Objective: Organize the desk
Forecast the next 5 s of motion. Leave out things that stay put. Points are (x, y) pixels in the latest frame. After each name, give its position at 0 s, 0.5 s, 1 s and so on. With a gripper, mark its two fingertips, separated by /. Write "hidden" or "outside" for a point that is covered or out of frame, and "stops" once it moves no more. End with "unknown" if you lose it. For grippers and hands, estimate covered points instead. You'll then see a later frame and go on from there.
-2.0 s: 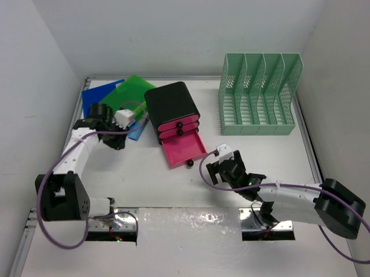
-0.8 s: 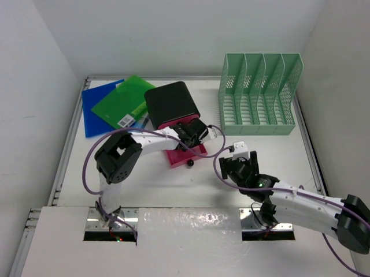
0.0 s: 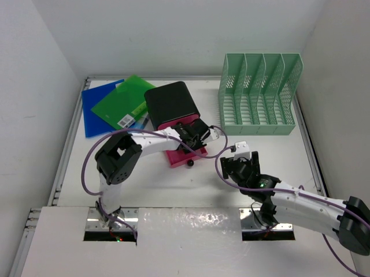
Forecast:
pink drawer with black knob: (184, 148) (184, 148) (184, 148) (184, 149) (184, 151) (184, 152) (184, 152) (184, 151) (183, 150) (179, 137) (176, 128)
small pale eraser: hidden hidden hidden (183, 144) (183, 146) hidden (193, 158) (190, 157) (187, 156) hidden hidden
robot's left gripper: (185, 140)/(188, 147) (188, 142)/(190, 148) (186, 132)/(189, 137) (189, 136)/(192, 142) (191, 140)/(193, 146) (190, 147)/(192, 153) (185, 157)/(187, 162) (176, 113)/(181, 119) (150, 96)/(156, 100) (153, 95)/(159, 99) (155, 95)/(160, 100)
robot's right gripper: (226, 165)/(247, 161) (228, 165)/(249, 161) (228, 164)/(249, 161) (228, 164)/(250, 161) (229, 165)/(250, 161) (229, 165)/(250, 161) (229, 164)/(251, 161) (215, 168)/(220, 166) (188, 174)/(197, 168) (182, 153)/(188, 150) (177, 135)/(181, 134)

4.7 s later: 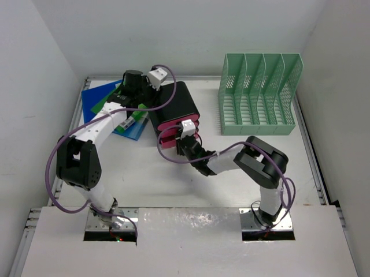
green plastic folder: (124, 104) (124, 104) (124, 104) (124, 104) (124, 104) (123, 103) (123, 103) (123, 104) (120, 109) (117, 121) (117, 133)
robot's left gripper: (154, 95)/(160, 99) (155, 95)/(160, 100) (155, 94)/(163, 101) (144, 93)/(155, 100) (111, 109)/(127, 117) (117, 119)/(128, 131) (118, 119)/(127, 129) (121, 125)/(123, 127) (112, 122)/(115, 124) (111, 139)/(113, 140) (110, 157)/(112, 159)
robot's right gripper: (177, 142)/(183, 140) (178, 135)/(181, 134) (170, 127)/(181, 122) (184, 142)/(195, 136) (194, 144)/(205, 138) (197, 147)/(209, 141) (200, 148)/(211, 142) (202, 147)/(214, 141) (197, 148)/(207, 143) (144, 142)/(155, 142) (124, 151)/(137, 155)

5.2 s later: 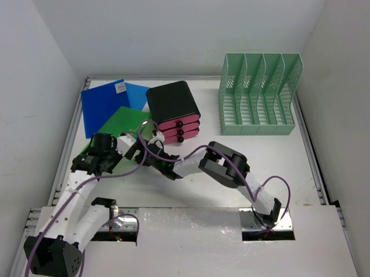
green plastic folder: (118, 136) (120, 138) (121, 144) (124, 148) (118, 141) (145, 90) (228, 52) (253, 44) (251, 51) (261, 46) (257, 50)
robot's left gripper: (110, 161)/(112, 164) (110, 165)/(112, 167) (110, 171)/(112, 173) (113, 166)/(117, 174) (97, 126)/(117, 146) (92, 111)/(118, 129) (110, 114)/(131, 130) (116, 112)/(136, 126) stops
robot's right gripper: (123, 150)/(136, 155) (134, 149)/(144, 154) (125, 136)/(134, 143) (130, 145)/(131, 145) (124, 143)/(126, 142) (150, 98)/(152, 96) (224, 39)/(227, 38) (249, 49)/(252, 49) (248, 58)/(251, 58) (268, 45)/(271, 45) (252, 54)/(255, 54)

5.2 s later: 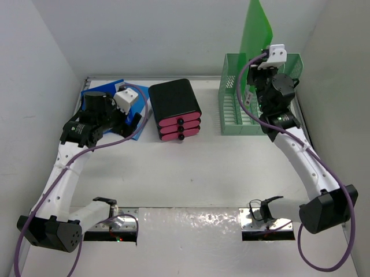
green plastic folder: (253, 54) (246, 70) (240, 81) (236, 88) (230, 91) stops
robot's left gripper: (118, 113)/(137, 127) (117, 113)/(136, 128) (118, 115)/(137, 129) (118, 117)/(136, 131) (118, 123)/(136, 136) (117, 120)/(134, 127) (118, 117)/(135, 122) (124, 114)/(137, 118) (131, 122)/(132, 122) (117, 129)/(128, 134) (113, 129)/(121, 136)
robot's right gripper: (251, 59)/(254, 59) (238, 74)/(240, 73) (240, 80)/(242, 80) (234, 94)/(236, 94) (226, 100)/(244, 98) (234, 99)/(253, 101) (231, 111)/(248, 113) (231, 114)/(248, 115) (231, 115)/(247, 116) (213, 126)/(229, 124) (215, 124)/(231, 123)

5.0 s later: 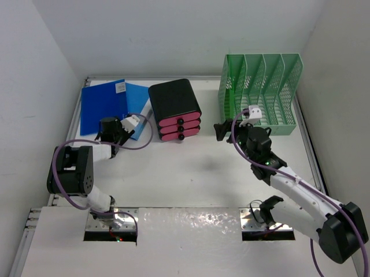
dark blue folder: (104, 107) (104, 107) (104, 106) (102, 103) (102, 104) (104, 111) (104, 120) (103, 124) (101, 127) (99, 131) (102, 134)
robot's left gripper: (113, 127)/(121, 135) (119, 120)/(126, 127) (118, 118)/(125, 125) (117, 118)/(121, 121) (119, 120)/(119, 120) (119, 125)/(119, 125) (115, 127)/(116, 127) (113, 132)/(114, 132) (111, 134)/(112, 134) (111, 130)/(111, 131) (113, 134)/(114, 134)
robot's right gripper: (215, 124)/(231, 123) (215, 124)/(231, 122) (216, 123)/(233, 121) (217, 124)/(234, 121) (220, 125)/(237, 122) (218, 130)/(234, 128) (176, 143)/(190, 137) (151, 159)/(151, 137) (132, 148)/(130, 128) (117, 137)/(118, 118) (114, 141)/(114, 132)

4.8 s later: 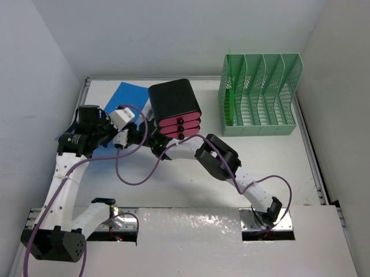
dark blue folder: (98, 132) (106, 133) (110, 127) (110, 126) (107, 125) (104, 120) (102, 114) (106, 106) (118, 96) (128, 95) (132, 99)
robot's left gripper: (111, 132)/(112, 132) (114, 134)/(114, 135) (88, 125)/(95, 131) (82, 131)/(99, 144) (97, 133)/(112, 146) (94, 131)/(108, 140) (100, 139)/(101, 140) (98, 121)/(99, 122) (106, 110)/(108, 111) (100, 104)/(101, 106) (101, 105)/(102, 107)
robot's right gripper: (114, 135)/(115, 125) (112, 140)/(112, 137) (113, 134)/(113, 134) (137, 154)/(139, 142) (150, 176)/(153, 162) (155, 182)/(158, 167) (155, 180)/(158, 167) (146, 158)/(153, 146) (144, 139)/(155, 123) (167, 115)/(174, 91) (147, 124)/(144, 100)

